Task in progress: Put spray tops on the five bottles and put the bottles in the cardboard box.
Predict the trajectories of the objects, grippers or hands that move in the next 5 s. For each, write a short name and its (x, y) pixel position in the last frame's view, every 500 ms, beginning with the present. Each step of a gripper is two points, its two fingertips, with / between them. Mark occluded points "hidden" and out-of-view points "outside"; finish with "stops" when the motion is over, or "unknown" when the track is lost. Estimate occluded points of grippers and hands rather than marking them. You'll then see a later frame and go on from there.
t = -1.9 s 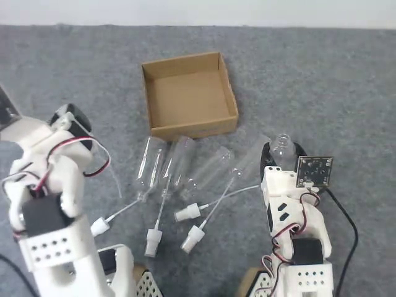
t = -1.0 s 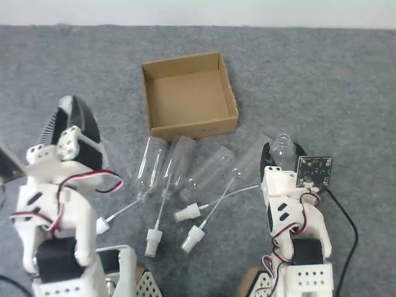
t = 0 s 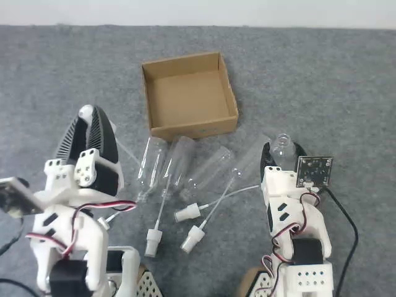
white spray top with tube: (107, 130) (112, 136) (112, 136) (103, 134) (102, 134) (102, 133) (102, 133) (105, 132) (114, 132) (123, 132) (123, 133)
clear plastic bottle: (283, 155) (294, 149) (295, 145) (266, 146) (247, 150) (240, 153) (223, 165) (208, 175) (205, 180) (202, 185) (201, 186)
left gripper: (79, 114)/(95, 105) (84, 123)/(100, 114) (84, 123)/(100, 114) (70, 125)/(86, 114) (69, 125)/(85, 114) (69, 124)/(84, 113) (69, 124)/(84, 113) (70, 124)/(85, 112) (80, 124)/(94, 112) (89, 124)/(102, 111) (88, 125)/(101, 112)
right gripper: (268, 142)/(294, 142) (278, 135)/(306, 137) (278, 130)/(307, 131) (247, 134)/(275, 128) (227, 140)/(254, 131) (220, 143)/(246, 132) (202, 159)/(226, 144) (187, 173)/(208, 153) (184, 179)/(204, 158) (180, 184)/(200, 164) (179, 186)/(199, 165)

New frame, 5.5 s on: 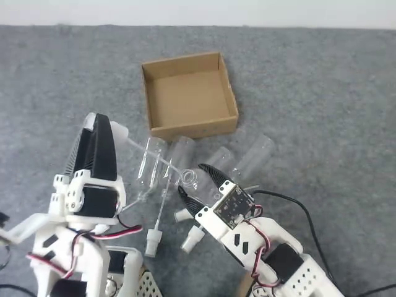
white spray top with tube: (121, 134) (124, 135) (125, 134) (135, 137) (133, 137) (120, 135) (118, 135) (130, 137) (135, 137) (143, 140) (159, 147)
left gripper: (84, 127)/(98, 113) (88, 127)/(102, 114) (91, 126)/(105, 113) (101, 126)/(116, 115) (99, 127)/(114, 115) (85, 127)/(100, 114) (82, 127)/(96, 114) (95, 127)/(110, 115) (101, 126)/(116, 115) (112, 126)/(127, 116) (135, 130)/(151, 123)

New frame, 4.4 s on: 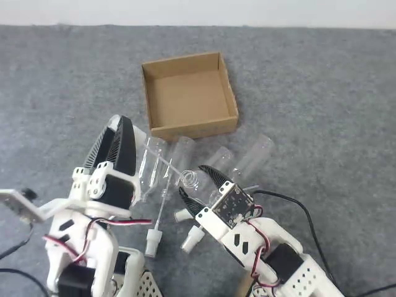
white spray top with tube: (139, 139) (156, 145) (170, 151) (175, 154) (182, 159) (192, 167) (195, 167) stops
clear plastic bottle: (202, 187) (203, 187) (204, 186) (203, 186) (203, 186) (205, 185) (208, 182) stops
left gripper: (108, 126)/(123, 115) (131, 129)/(146, 122) (150, 132)/(167, 128) (157, 135)/(173, 133) (166, 138)/(183, 139) (179, 142)/(195, 145) (181, 147)/(201, 152) (180, 157)/(217, 169) (174, 152)/(212, 167) (164, 147)/(202, 159) (153, 142)/(192, 151)
right gripper: (180, 187)/(199, 166) (181, 186)/(200, 165) (182, 185)/(201, 165) (182, 185)/(201, 165) (182, 186)/(201, 165) (183, 185)/(202, 164) (187, 180)/(207, 160) stops

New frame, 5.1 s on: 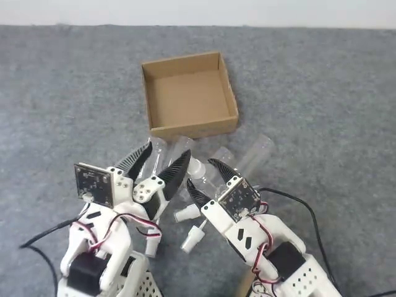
white spray top with tube: (197, 170) (197, 170) (197, 170) (197, 169) (199, 164) (208, 169) (216, 178) (216, 179) (215, 179) (218, 178) (221, 177)
clear plastic bottle: (209, 182) (209, 182) (209, 182) (208, 181) (207, 175) (206, 171) (194, 159) (194, 160) (194, 160) (199, 160) (203, 161)
left gripper: (151, 141)/(190, 149) (153, 142)/(192, 150) (133, 137)/(172, 140) (118, 135)/(156, 131) (125, 132)/(163, 131) (158, 140)/(195, 149) (178, 148)/(213, 165) (178, 150)/(213, 166) (150, 143)/(187, 148) (125, 146)/(161, 145) (101, 149)/(135, 141)
right gripper: (188, 179)/(208, 159) (188, 179)/(208, 159) (188, 179)/(208, 159) (187, 177)/(207, 157) (185, 169)/(206, 151) (185, 169)/(206, 151) (186, 169)/(207, 152) (187, 170)/(207, 153) (187, 171)/(207, 153) (191, 171)/(212, 153) (196, 170)/(217, 153)

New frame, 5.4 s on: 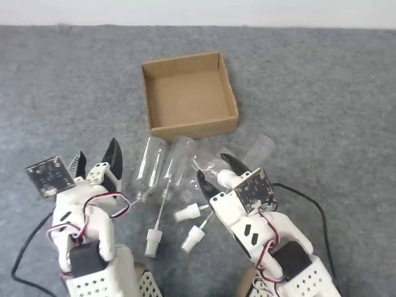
white spray top with tube: (224, 177) (231, 165) (232, 148) (215, 125) (200, 110) (184, 94) (172, 82) (162, 72) (158, 68) (154, 62) (153, 52)
clear plastic bottle: (207, 161) (213, 147) (215, 133) (203, 120) (192, 110) (181, 100) (173, 93) (167, 86) (165, 83) (163, 79) (161, 74)
right gripper: (199, 170)/(220, 153) (203, 155)/(226, 137) (202, 138)/(228, 120) (188, 120)/(214, 105) (175, 109)/(201, 96) (163, 98)/(189, 87) (155, 92)/(181, 81) (149, 85)/(174, 73) (145, 82)/(172, 70) (142, 76)/(169, 64) (147, 64)/(170, 55)

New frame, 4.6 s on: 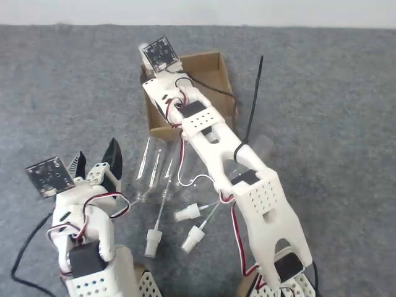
white spray top with tube: (153, 61) (154, 50) (156, 47) (154, 49) (155, 46) (155, 48) (158, 49) (157, 49) hidden hidden hidden
clear plastic bottle: (162, 79) (161, 72) (160, 69) (159, 71) stops
right gripper: (142, 74)/(168, 62) (146, 61)/(170, 53) (144, 54)/(168, 47) (143, 58)/(165, 50) (142, 58)/(166, 51) (143, 66)/(169, 58) (144, 66)/(173, 58) (144, 72)/(181, 64) (147, 80)/(187, 71) (152, 88)/(191, 77) (155, 93)/(194, 80)

